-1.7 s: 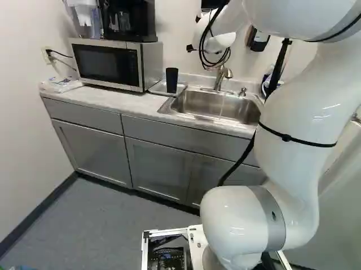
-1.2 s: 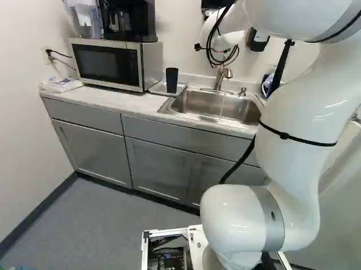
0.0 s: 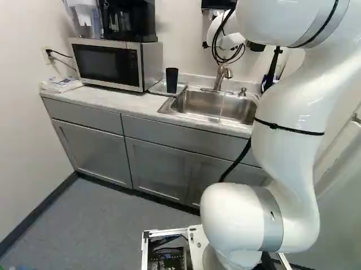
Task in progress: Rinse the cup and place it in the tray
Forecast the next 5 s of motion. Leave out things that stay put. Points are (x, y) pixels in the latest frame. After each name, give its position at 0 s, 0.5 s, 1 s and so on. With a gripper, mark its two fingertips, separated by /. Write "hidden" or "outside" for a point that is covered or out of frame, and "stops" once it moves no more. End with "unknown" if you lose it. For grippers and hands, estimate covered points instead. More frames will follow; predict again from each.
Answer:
black gripper with orange tips: (206, 46)/(230, 49) (206, 46)/(229, 49) (205, 46)/(228, 49) (204, 47)/(228, 50) (204, 49)/(227, 52) (204, 52)/(228, 55) (204, 54)/(228, 57) (203, 54)/(227, 57) (202, 54)/(227, 57) (199, 54)/(224, 57) (196, 56)/(222, 59)

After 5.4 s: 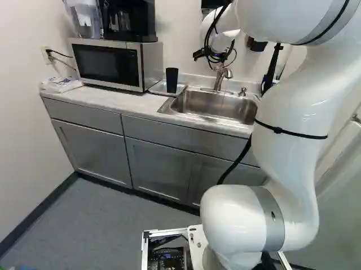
black gripper with orange tips: (196, 60)/(221, 62) (195, 66)/(221, 69) (195, 71)/(222, 74) (196, 74)/(225, 76) (200, 77)/(227, 79) (203, 81)/(230, 83) (205, 83)/(232, 86) (206, 83)/(232, 86) (202, 83)/(228, 85) (196, 74)/(224, 77) (194, 63)/(221, 66)

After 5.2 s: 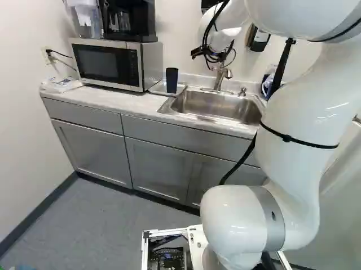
black gripper with orange tips: (193, 59)/(220, 61) (198, 53)/(223, 56) (202, 52)/(226, 54) (203, 52)/(226, 55) (202, 54)/(226, 57) (202, 58)/(225, 60) (201, 60)/(225, 62) (199, 56)/(223, 59) (195, 56)/(219, 59) (189, 63)/(214, 66) (187, 73)/(212, 73)

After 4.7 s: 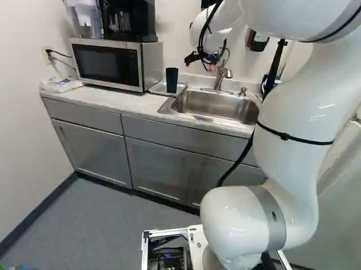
black gripper with orange tips: (187, 66)/(212, 69) (187, 77)/(212, 75) (188, 87)/(213, 88) (194, 91)/(220, 92) (201, 93)/(227, 94) stops

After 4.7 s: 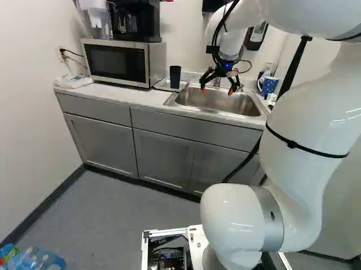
metal faucet handle: (222, 61) (214, 61) (206, 60) (200, 59) (196, 59) stops
black gripper with orange tips: (203, 93)/(229, 95) (203, 93)/(229, 95) (203, 93)/(229, 95) (203, 94)/(229, 96) (203, 94)/(229, 96) (203, 94)/(229, 96) (202, 95)/(228, 97) (200, 97)/(226, 99) (197, 100)/(223, 101) (194, 105)/(219, 106) (190, 109)/(216, 110)

